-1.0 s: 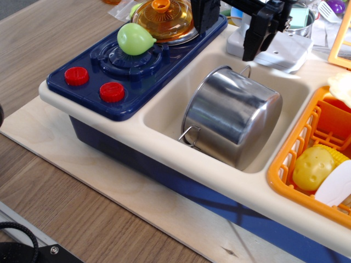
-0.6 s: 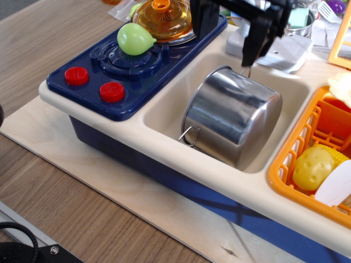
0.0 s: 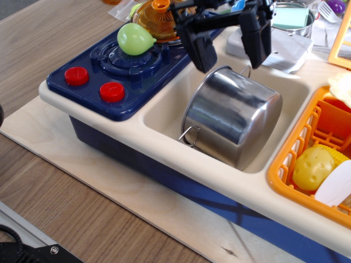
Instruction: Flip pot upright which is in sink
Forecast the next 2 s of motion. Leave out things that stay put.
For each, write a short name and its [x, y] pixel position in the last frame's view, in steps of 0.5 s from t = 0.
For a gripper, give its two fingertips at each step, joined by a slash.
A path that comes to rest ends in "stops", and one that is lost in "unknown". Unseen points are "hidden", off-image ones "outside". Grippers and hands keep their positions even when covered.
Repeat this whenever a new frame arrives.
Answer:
stainless steel pot: [231, 116] [234, 117] [238, 119] [222, 111] [206, 104]
black robot gripper: [206, 71]/[256, 68] [201, 87]/[248, 81] [208, 92]/[252, 89] [222, 97]/[248, 99] [237, 102]/[243, 109]

